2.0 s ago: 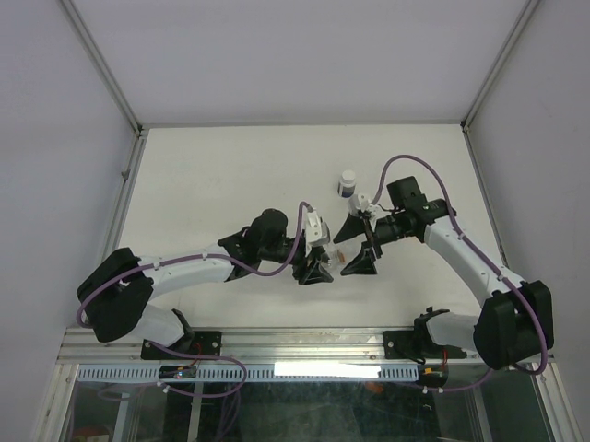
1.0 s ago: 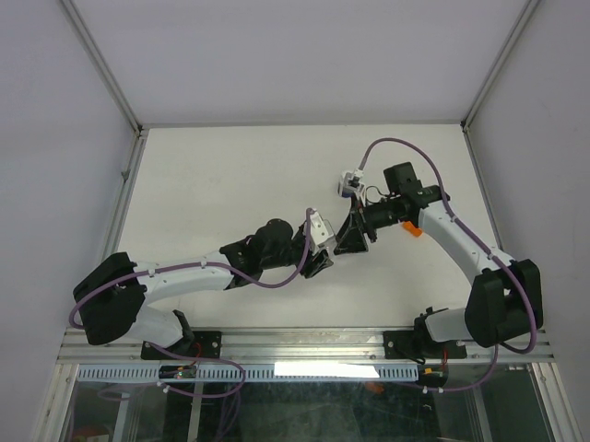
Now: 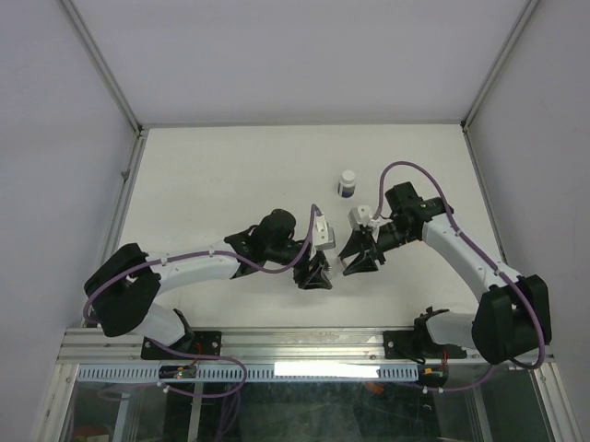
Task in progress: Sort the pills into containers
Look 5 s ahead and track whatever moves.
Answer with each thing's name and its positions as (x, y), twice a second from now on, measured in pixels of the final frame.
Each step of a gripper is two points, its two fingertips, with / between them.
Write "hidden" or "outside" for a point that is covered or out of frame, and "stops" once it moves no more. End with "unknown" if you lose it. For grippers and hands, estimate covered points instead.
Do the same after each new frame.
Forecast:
clear pill bottle: (330, 267) (330, 266) (326, 266) (304, 235) (298, 222) (292, 209) (284, 162) (282, 179) (313, 222) (320, 233) (328, 240)
small amber bottle cap: (344, 263) (345, 262) (355, 244) hidden hidden (390, 230) stops
robot's left gripper: (331, 271)/(332, 287) (332, 270)/(334, 286) (328, 269)/(328, 284) (307, 238)/(313, 252) (295, 225)/(303, 240) (298, 215)/(304, 231) (318, 181)/(323, 198) (289, 169)/(295, 185) (318, 219)/(322, 236) (316, 238)/(321, 252) (323, 243)/(326, 257)
robot's right gripper: (342, 271)/(339, 259) (344, 269)/(340, 257) (351, 254)/(350, 242) (377, 230)/(384, 225) (386, 233)/(395, 228) (376, 225)/(390, 216) (367, 215)/(380, 204) (370, 212)/(382, 201) (371, 214)/(383, 202) (387, 213)/(401, 204) (400, 209)/(416, 203)

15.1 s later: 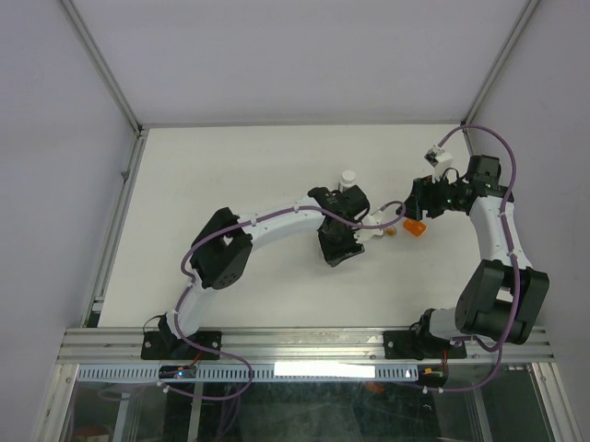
clear pill bottle: hidden hidden hidden hidden (320, 263) (302, 279) (303, 281) stops
robot's left gripper: (331, 252)/(335, 267) (330, 252)/(334, 266) (330, 252)/(335, 266) (331, 247)/(335, 264) (329, 258)/(331, 277) (316, 271)/(317, 291) (317, 275)/(318, 294) (316, 276)/(317, 295) stops
robot's right gripper: (398, 211)/(412, 205) (398, 211)/(412, 205) (397, 211)/(412, 205) (394, 212)/(407, 204) (384, 240)/(388, 210) (386, 241)/(387, 213) (387, 240)/(387, 220) (389, 238)/(388, 224) stops

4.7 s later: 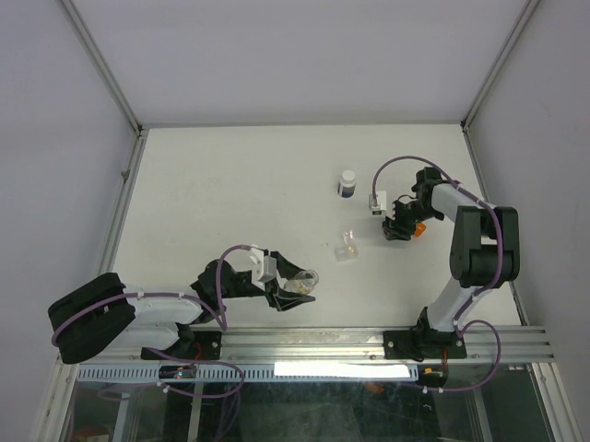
clear pill bottle: (301, 283) (299, 285) (299, 285) (303, 283) (311, 277) (316, 269) (316, 269) (317, 270) (316, 268) (313, 262) (307, 251)
small amber bottle cap: (388, 230) (388, 230) (383, 227) (362, 222) (338, 234) (334, 249) (329, 256) (328, 260) (327, 259) (323, 251) (315, 238)
robot's left gripper: (314, 278)/(315, 296) (312, 279)/(313, 298) (312, 280)/(313, 298) (315, 277)/(316, 295) (323, 274)/(324, 292) (326, 267)/(328, 284) (327, 270)/(328, 286) (328, 271)/(329, 287) (327, 269)/(328, 285) (324, 262)/(327, 277) (310, 241)/(319, 254)
robot's right gripper: (387, 238)/(387, 226) (387, 238)/(388, 226) (388, 239)/(388, 228) (361, 229)/(361, 218) (337, 242)/(333, 229) (336, 263)/(330, 249) (331, 264)/(325, 251) (330, 268)/(324, 255) (328, 267)/(322, 253) (324, 260)/(320, 247) (311, 240)/(313, 230)

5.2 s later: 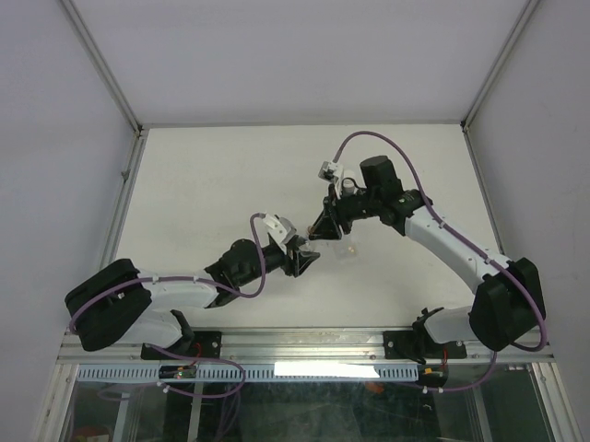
clear pill bottle: (305, 247) (307, 251) (311, 271) (316, 275) (319, 275) (316, 269) (309, 251) (313, 250) (316, 274) stops
small amber bottle cap: (312, 232) (313, 242) (321, 264) (328, 269) (331, 269) (326, 262) (317, 241) (320, 241) (327, 268) (329, 273) (330, 273)
robot's left gripper: (308, 239)/(319, 252) (309, 247)/(318, 260) (320, 269)/(323, 286) (328, 277)/(328, 293) (330, 277)/(329, 293) (327, 271)/(329, 287) (309, 246)/(319, 259) (314, 246)/(322, 260) (325, 273)/(327, 289) (329, 280)/(328, 296) (330, 279)/(330, 295)
robot's right gripper: (309, 236)/(312, 228) (324, 240)/(327, 218) (345, 278)/(332, 243) (339, 282)/(327, 254) (334, 281)/(325, 263) (329, 273)/(324, 259) (312, 246)/(314, 236) (316, 255)/(319, 229) (338, 280)/(326, 245) (340, 287)/(326, 256) (335, 286)/(324, 263)

